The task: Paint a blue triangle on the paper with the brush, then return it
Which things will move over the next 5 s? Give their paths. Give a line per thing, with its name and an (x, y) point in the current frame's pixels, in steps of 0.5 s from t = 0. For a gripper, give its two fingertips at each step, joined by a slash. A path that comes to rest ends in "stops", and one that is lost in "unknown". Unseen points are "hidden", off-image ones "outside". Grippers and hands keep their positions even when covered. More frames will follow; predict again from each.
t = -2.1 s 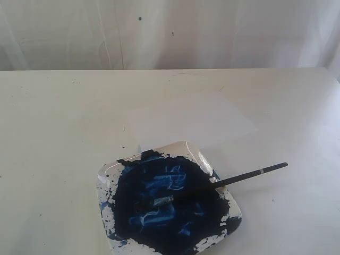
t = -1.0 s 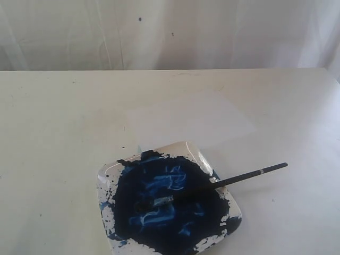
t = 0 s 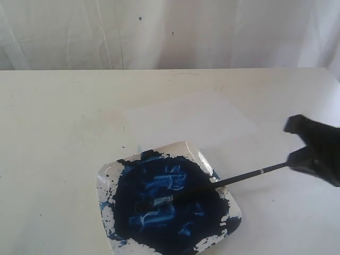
robot's right gripper: (295, 160)/(295, 160) (254, 175)/(254, 175) (244, 176)/(245, 177) (235, 168)/(246, 180) (235, 167)/(247, 179) (230, 162)/(251, 182) (232, 174)/(252, 196) (236, 168)/(250, 187) (225, 166)/(236, 182) (225, 169)/(236, 185) (225, 170)/(236, 186)

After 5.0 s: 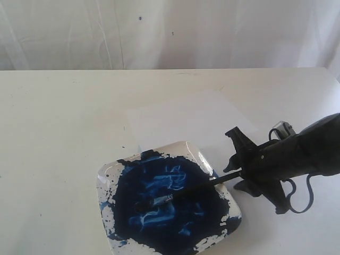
black paintbrush: (211, 184) (211, 185) (210, 190) (217, 132) (192, 93) (175, 86) (174, 93) (177, 114) (181, 95) (190, 77) (203, 97)
robot's right gripper: (225, 170)/(236, 186) (227, 172)/(232, 181) (228, 174)/(231, 179) (235, 117)/(238, 122) (190, 56)/(195, 59) (164, 60)/(170, 60) (159, 76)/(164, 73) (163, 97)/(168, 95) (168, 85)/(174, 83) (176, 51)/(183, 49) (188, 81)/(195, 80)

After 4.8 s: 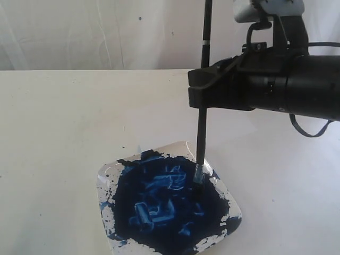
black paintbrush: (203, 96) (203, 98) (202, 99) (203, 99) (203, 99) (203, 99) (205, 97) (214, 92) (201, 91) (207, 55) (212, 46)
robot's left gripper: outside outside outside outside outside outside outside outside (51, 147)/(53, 147) (69, 84)/(70, 84) (83, 69)/(84, 68)
robot's right gripper: (188, 79)/(195, 77) (188, 82)/(195, 80) (188, 82)/(195, 80) (188, 82)/(195, 80) (188, 81)/(195, 80) (189, 81)/(195, 79) (191, 80)/(197, 78) (200, 74)/(206, 72) (182, 84)/(188, 80) (190, 44)/(196, 39) (197, 14)/(202, 10)

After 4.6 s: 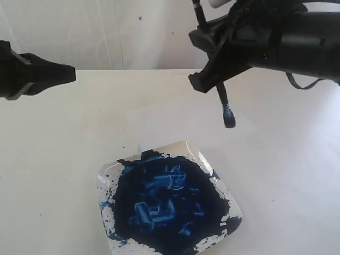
black paintbrush: (209, 47) (213, 45) (217, 43) (210, 40) (191, 44) (184, 44) (173, 51) (173, 53) (174, 55) (175, 56) (198, 53)
robot's left gripper: (72, 74)/(73, 73) (84, 68)/(86, 67) (118, 78)/(120, 78) (129, 95)/(130, 95) (138, 116)/(139, 117) (138, 118)/(139, 119) stops
robot's right gripper: (193, 36)/(199, 31) (200, 8)/(205, 4) (209, 18)/(213, 16) (201, 21)/(204, 18) (180, 29)/(183, 26) (170, 30)/(173, 28) (163, 39)/(166, 36) (163, 41)/(166, 38) (163, 41)/(166, 38) (164, 45)/(166, 42) (190, 40)/(193, 38)

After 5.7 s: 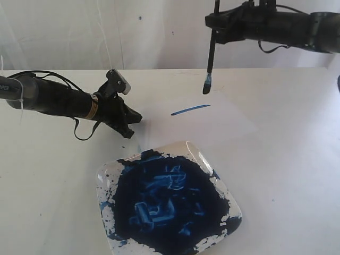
black paintbrush: (214, 36) (176, 32) (173, 51) (169, 53) (173, 52) (178, 51) (182, 50) (177, 51) (185, 53) (196, 56) (208, 58)
robot's right gripper: (206, 21)/(209, 19) (169, 13)/(174, 12) (163, 35)/(168, 33) (160, 39)/(165, 38) (165, 39)/(169, 37) (168, 39)/(172, 38) (175, 36)/(179, 35) (169, 35)/(174, 34) (170, 37)/(174, 37) (182, 44)/(187, 43) (202, 47)/(207, 46)

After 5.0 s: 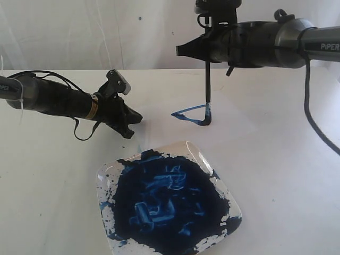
black paintbrush: (208, 58) (215, 54) (210, 41) (210, 40) (208, 45) (207, 47) (209, 49) (211, 49) (210, 50) (206, 53) (206, 57)
robot's right gripper: (202, 47)/(207, 46) (209, 42)/(214, 41) (205, 28)/(211, 27) (204, 27)/(209, 26) (202, 30)/(207, 29) (201, 31)/(206, 31) (203, 33)/(208, 32) (205, 33)/(210, 32) (201, 36)/(206, 35) (200, 39)/(205, 38) (199, 46)/(204, 45)

